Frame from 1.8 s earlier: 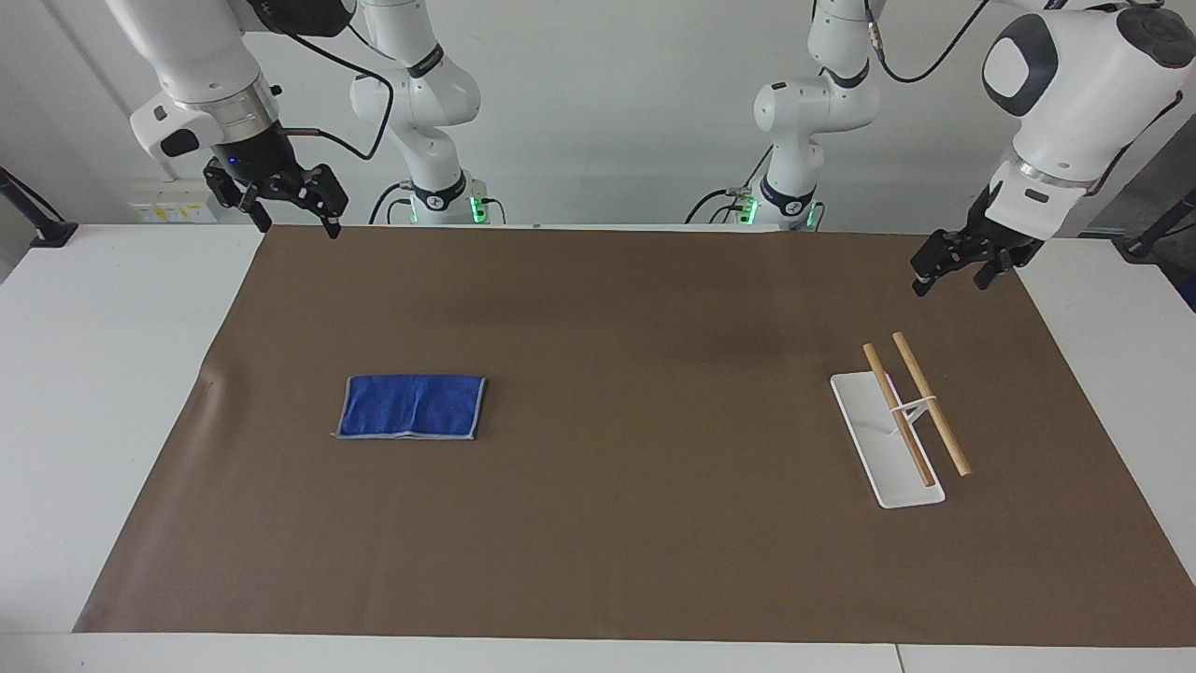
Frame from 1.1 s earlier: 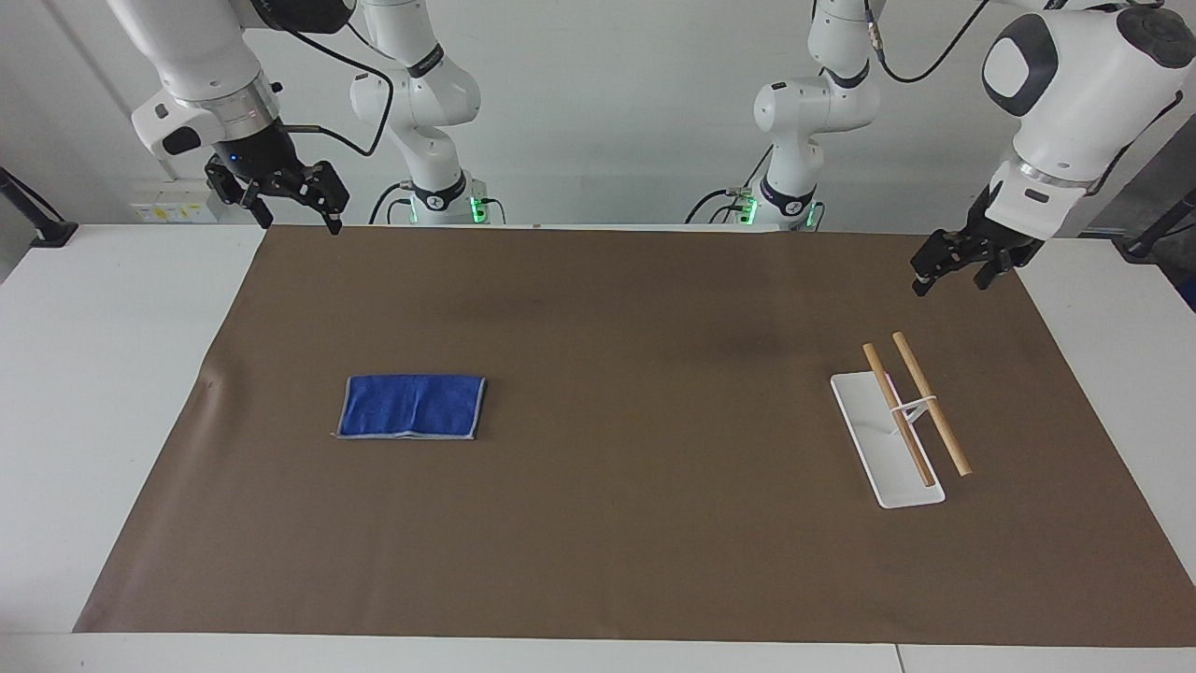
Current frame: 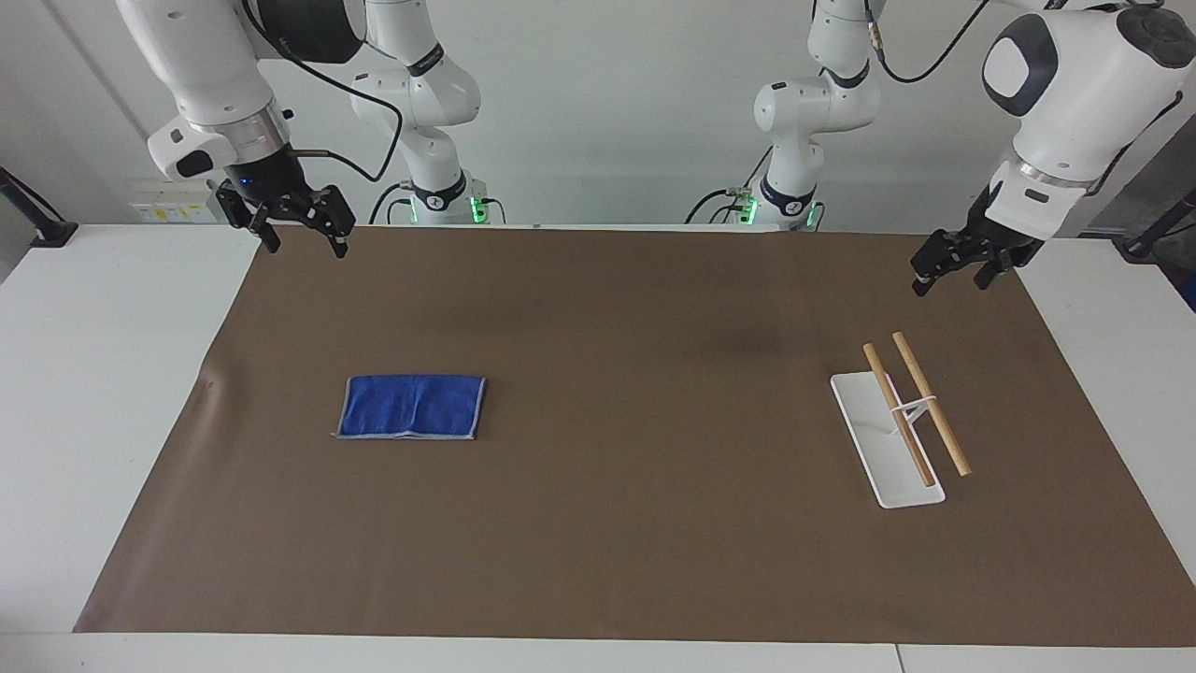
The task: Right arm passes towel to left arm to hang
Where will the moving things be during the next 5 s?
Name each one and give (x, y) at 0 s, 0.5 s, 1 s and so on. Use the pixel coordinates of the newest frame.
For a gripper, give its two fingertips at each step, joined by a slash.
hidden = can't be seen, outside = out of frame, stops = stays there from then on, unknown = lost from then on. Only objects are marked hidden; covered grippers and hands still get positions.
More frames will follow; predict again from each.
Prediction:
blue towel: (411, 406) (411, 406) (411, 406) (411, 406) (411, 406) (413, 406) (417, 407) (420, 407) (452, 399) (517, 386) (610, 376)
robot's left gripper: (922, 290)/(980, 283) (922, 290)/(980, 283) (922, 290)/(980, 283) (922, 290)/(980, 283) (922, 290)/(980, 283) (922, 290)/(980, 283) (922, 290)/(980, 282) (922, 290)/(980, 282) (919, 286)/(976, 279) (919, 285)/(973, 273) (897, 305)/(929, 276)
robot's right gripper: (278, 250)/(341, 255) (312, 320)/(371, 321) (337, 388)/(392, 386) (354, 405)/(406, 404) (363, 402)/(413, 401) (371, 404)/(409, 403) (390, 406)/(393, 406) (395, 402)/(397, 402) (433, 388)/(435, 388) (499, 376)/(500, 377) (588, 367)/(588, 367)

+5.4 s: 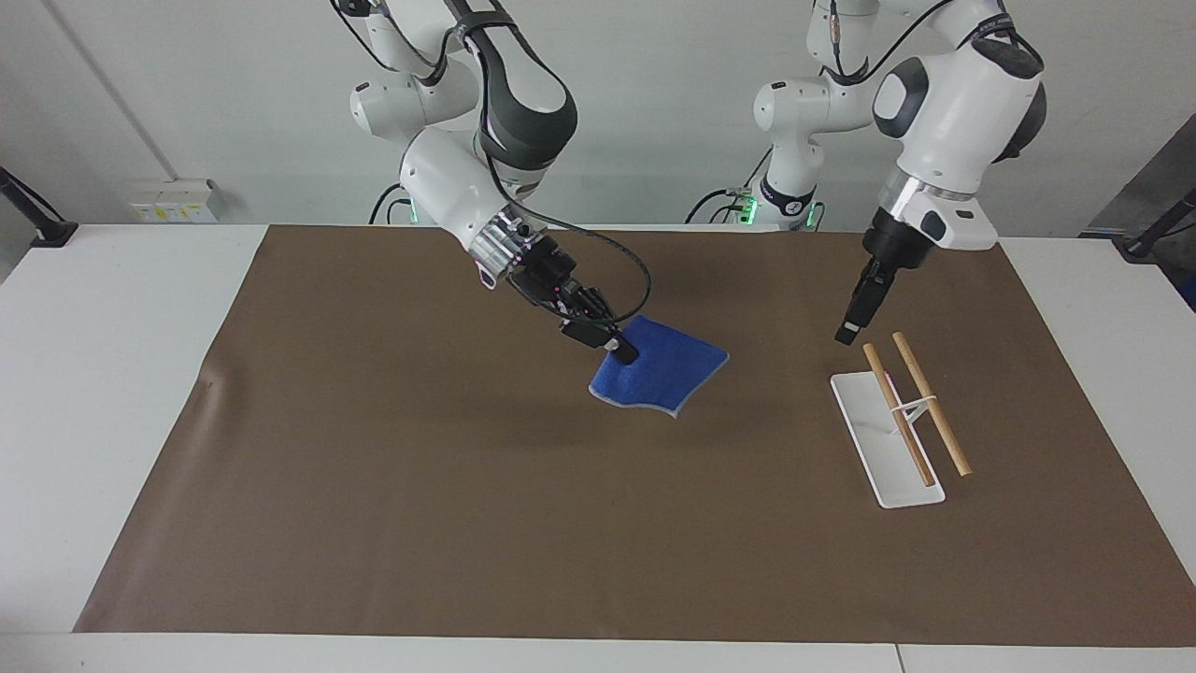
blue towel: (658, 366) (678, 358) (697, 355) (696, 357) (720, 370) (774, 397) (820, 404) (920, 424) (960, 435) (946, 444) (930, 448)
robot's left gripper: (843, 341)/(854, 311) (800, 350)/(788, 322) (735, 364)/(719, 336) (746, 372)/(743, 363) (755, 373)/(755, 373) (790, 383)/(790, 383) (856, 398)/(855, 397) (994, 406)/(994, 405) (1041, 404)/(1041, 404) (1027, 421)/(1027, 420) (1000, 433)/(1000, 432)
robot's right gripper: (634, 357)/(634, 358) (650, 352)/(649, 353) (673, 347)/(672, 349) (673, 347)/(672, 349) (673, 349)/(672, 351) (646, 355)/(644, 368) (556, 400)/(585, 394) (493, 422)/(547, 406) (427, 419)/(487, 403) (335, 360)/(401, 355) (293, 286)/(358, 290)

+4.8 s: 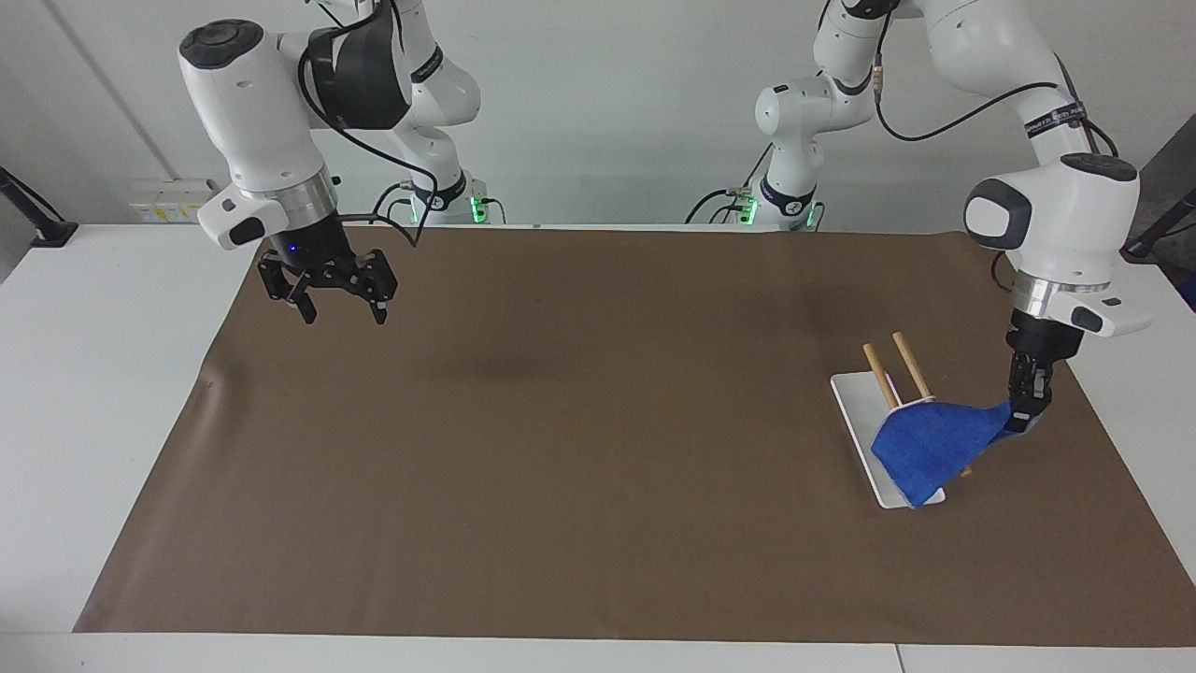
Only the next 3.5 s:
robot's left gripper: (1017, 427)/(1017, 426) (994, 440)/(994, 440) (1027, 452)/(1025, 434) (1035, 458)/(1033, 432) (974, 432)/(984, 409) (945, 395)/(971, 378) (914, 342)/(949, 331) (915, 303)/(956, 293)
robot's right gripper: (314, 318)/(379, 319) (278, 257)/(341, 264) (277, 258)/(340, 264) (272, 259)/(336, 263) (267, 259)/(331, 263) stops

